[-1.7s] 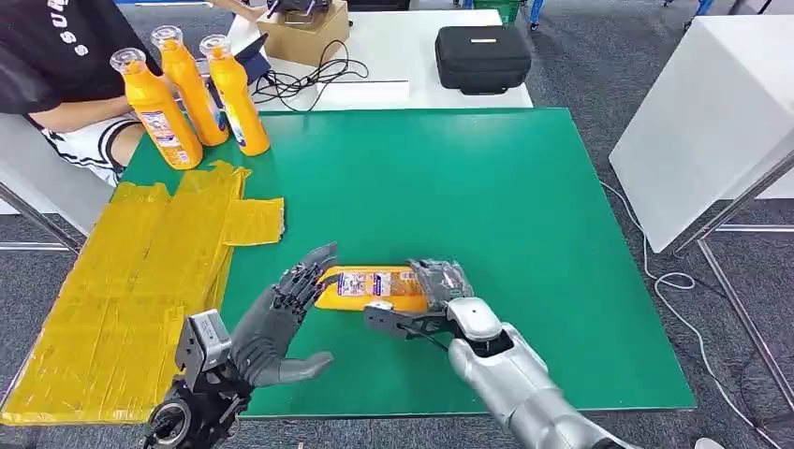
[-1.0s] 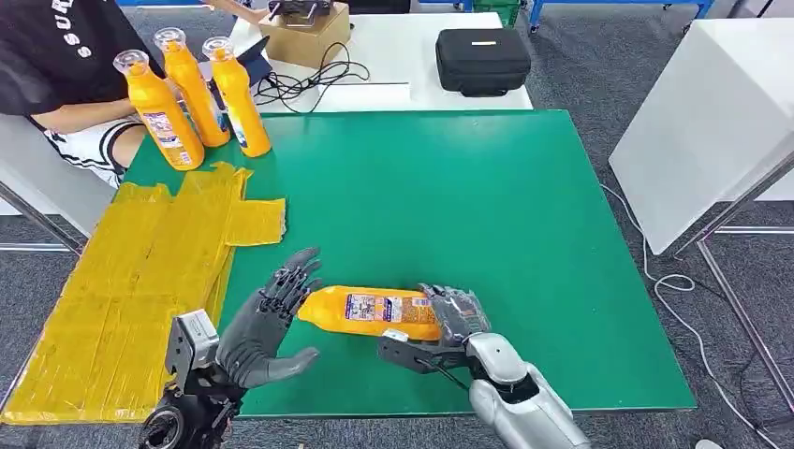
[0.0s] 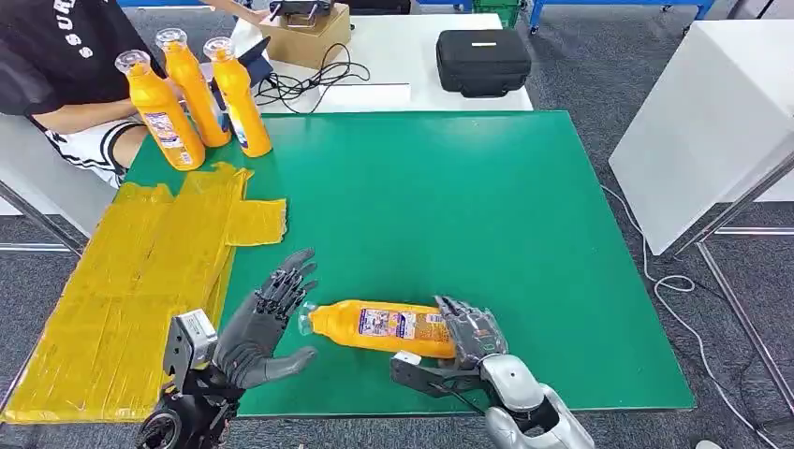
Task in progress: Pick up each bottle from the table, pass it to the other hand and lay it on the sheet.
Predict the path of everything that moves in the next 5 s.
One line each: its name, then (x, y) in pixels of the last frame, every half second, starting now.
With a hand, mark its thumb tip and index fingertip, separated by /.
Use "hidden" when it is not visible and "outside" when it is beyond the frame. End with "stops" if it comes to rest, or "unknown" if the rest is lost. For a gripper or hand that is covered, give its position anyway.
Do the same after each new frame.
left robot hand: (315, 352)/(313, 251) (317, 349)/(314, 247) (320, 346)/(318, 245) (323, 343)/(324, 243) (329, 340)/(332, 240) (338, 338)/(344, 236) (342, 331)/(349, 231) (345, 330)/(352, 230) (349, 330)/(355, 229) (346, 328)/(349, 230) (341, 328)/(342, 234)
right robot hand: (427, 361)/(435, 298) (433, 365)/(443, 300) (431, 356)/(435, 285) (428, 343)/(425, 267) (419, 334)/(413, 257) (403, 333)/(400, 260) (390, 339)/(385, 278) (387, 340)/(378, 285) (384, 340)/(374, 288) (388, 347)/(378, 292) (397, 355)/(388, 298)

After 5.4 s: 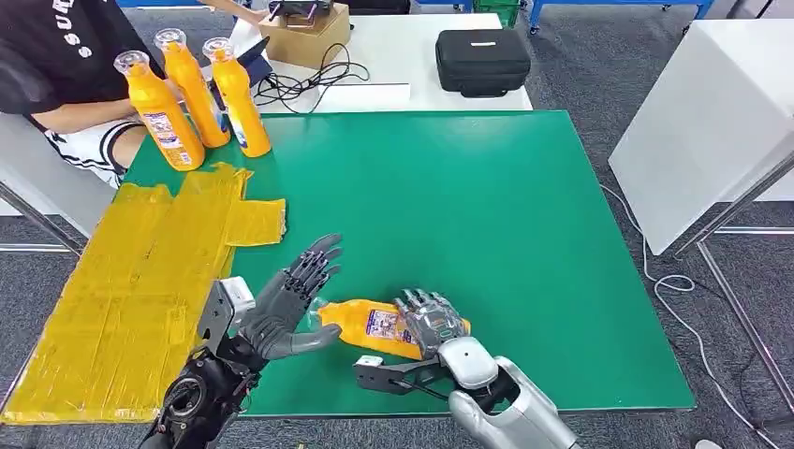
orange juice bottle: (392, 327) (393, 326) (403, 257) (435, 246) (423, 251) (392, 256) (367, 257) (341, 258) (309, 270) (300, 273) (294, 275)
left robot hand: (340, 329)/(341, 236) (339, 329)/(339, 236) (326, 332)/(321, 243) (323, 336)/(322, 241) (324, 340)/(326, 242) (331, 342)/(334, 243) (334, 335)/(334, 239) (331, 322)/(328, 233) (328, 311)/(331, 224) (325, 308)/(333, 236) (323, 306)/(333, 242)
right robot hand: (406, 360)/(396, 300) (408, 357)/(401, 301) (412, 301)/(437, 242) (423, 301)/(468, 246) (411, 311)/(454, 250) (396, 315)/(423, 247) (380, 313)/(396, 243) (359, 313)/(367, 240) (334, 318)/(331, 252) (326, 322)/(323, 256) (320, 325)/(315, 254)

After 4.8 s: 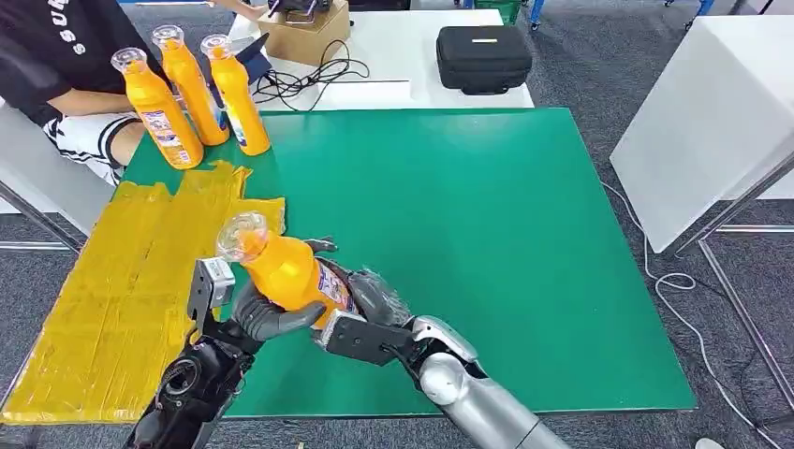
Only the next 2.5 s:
orange juice bottle: (294, 274) (293, 275) (293, 275) (283, 273) (258, 252) (256, 220)
left robot hand: (324, 306)/(334, 243) (323, 306)/(333, 241) (323, 306)/(331, 237) (314, 304)/(320, 229) (281, 281)/(274, 202) (254, 258)/(222, 166)
right robot hand: (321, 325)/(318, 258) (319, 325)/(310, 247) (315, 330)/(308, 242) (332, 334)/(322, 240) (392, 325)/(419, 234) (445, 313)/(519, 222)

